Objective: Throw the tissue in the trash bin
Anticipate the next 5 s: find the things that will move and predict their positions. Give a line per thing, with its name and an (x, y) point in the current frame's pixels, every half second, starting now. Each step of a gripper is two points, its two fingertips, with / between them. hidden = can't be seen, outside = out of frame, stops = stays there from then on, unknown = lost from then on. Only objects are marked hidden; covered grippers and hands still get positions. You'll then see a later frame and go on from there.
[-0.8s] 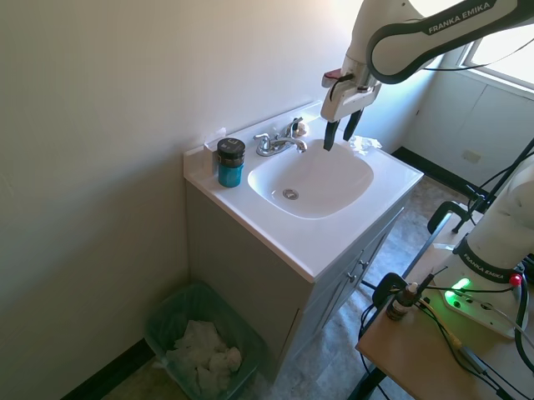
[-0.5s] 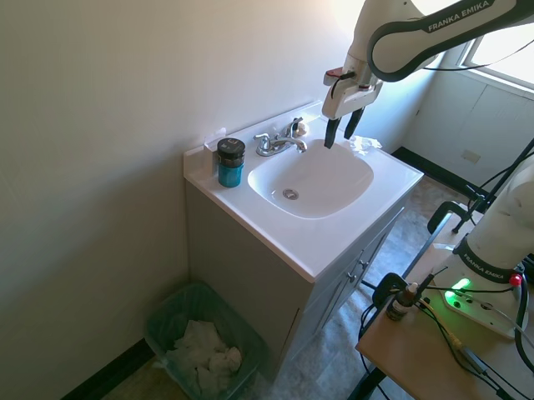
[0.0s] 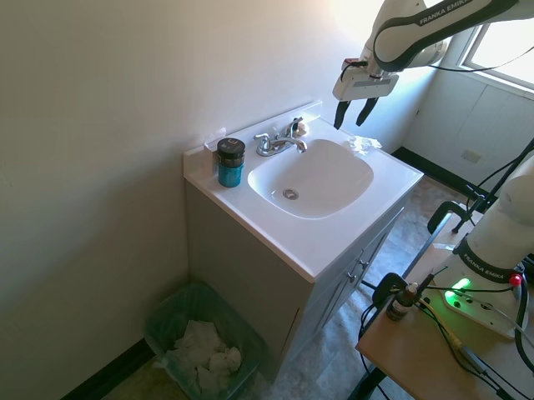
crumpled white tissue: (364, 145) (364, 145) (364, 145) (364, 145) (363, 145) (361, 146) (354, 139) (336, 136) (301, 155) (267, 174) (242, 200)
gripper: (358, 124)/(338, 128) (369, 127)/(348, 128) (370, 136)/(349, 135) (372, 143)/(351, 143) (371, 146)/(350, 146) (365, 146)/(351, 146) (354, 142)/(350, 142) (335, 120)/(335, 120) (297, 120)/(297, 120) (255, 157)/(255, 157) (222, 213)/(222, 213)

